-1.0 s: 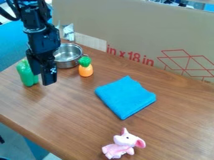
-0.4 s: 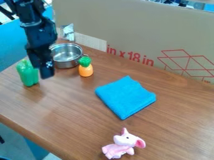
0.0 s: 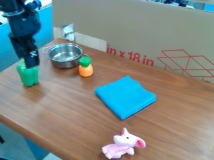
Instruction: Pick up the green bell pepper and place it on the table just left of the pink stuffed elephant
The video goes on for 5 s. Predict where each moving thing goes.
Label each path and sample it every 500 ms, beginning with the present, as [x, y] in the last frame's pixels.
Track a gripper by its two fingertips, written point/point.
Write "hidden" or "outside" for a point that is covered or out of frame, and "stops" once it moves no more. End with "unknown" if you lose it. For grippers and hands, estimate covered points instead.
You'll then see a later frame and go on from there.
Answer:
green bell pepper: [28, 73] [28, 73] [29, 73] [30, 74] [32, 75] [36, 75] [53, 76] [75, 92] [84, 104] [89, 113] [94, 121]
black robot gripper: [33, 66]/[22, 57] [26, 66]/[15, 56] [23, 65]/[13, 57] [25, 65]/[18, 59] [27, 65]/[23, 61] [32, 64]/[30, 62] [47, 64]/[46, 62] [68, 80]/[70, 77] [77, 91]/[80, 85] [82, 99]/[85, 88] [87, 107]/[90, 92]

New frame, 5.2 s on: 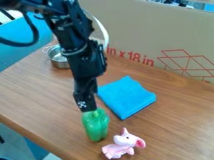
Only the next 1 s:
black robot gripper: [89, 111]/[93, 93] [62, 82]/[62, 70] [46, 65]/[43, 56]

